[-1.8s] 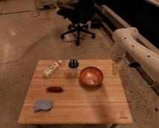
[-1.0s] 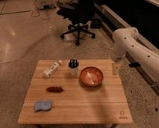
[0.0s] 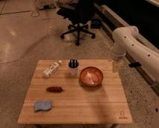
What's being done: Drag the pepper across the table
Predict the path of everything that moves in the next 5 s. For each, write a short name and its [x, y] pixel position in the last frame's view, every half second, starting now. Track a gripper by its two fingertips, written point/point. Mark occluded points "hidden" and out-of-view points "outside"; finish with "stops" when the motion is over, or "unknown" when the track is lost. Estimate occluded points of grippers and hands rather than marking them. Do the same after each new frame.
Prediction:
robot's right gripper: [113, 72]/[108, 62] [111, 72]/[108, 66] [110, 77]/[106, 69] [112, 78]/[107, 69] [108, 80]/[103, 71] [106, 79]/[100, 71] [106, 80]/[100, 71] [107, 79]/[101, 71] [105, 79]/[100, 71] [103, 80]/[98, 72] [103, 81]/[97, 73]

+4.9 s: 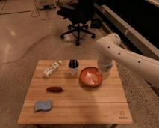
robot's right gripper: [105, 81]/[99, 72] [103, 81]/[97, 73] [94, 82]/[89, 74] [89, 82]/[84, 74] [86, 84]/[81, 76] [83, 86]/[78, 78] [80, 87]/[75, 79] [83, 88]/[77, 80] [77, 88]/[72, 80] [75, 89]/[70, 81] [72, 88]/[67, 81]

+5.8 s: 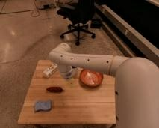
robot's right gripper: [72, 89]/[67, 82] [71, 92]/[66, 85] [71, 95]/[66, 88] [70, 95]/[64, 88] [68, 97]/[63, 90] [65, 100]/[60, 93] [62, 98]/[57, 91] [60, 100]/[55, 93] [60, 101]/[56, 94] stops

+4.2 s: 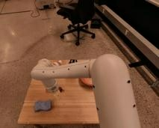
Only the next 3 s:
robot's right gripper: [60, 101]/[55, 94] [60, 100]/[56, 93] [59, 101]/[54, 94] [59, 101]/[55, 94] [58, 100]/[54, 93] [60, 100]/[53, 89] [63, 95]/[57, 83]

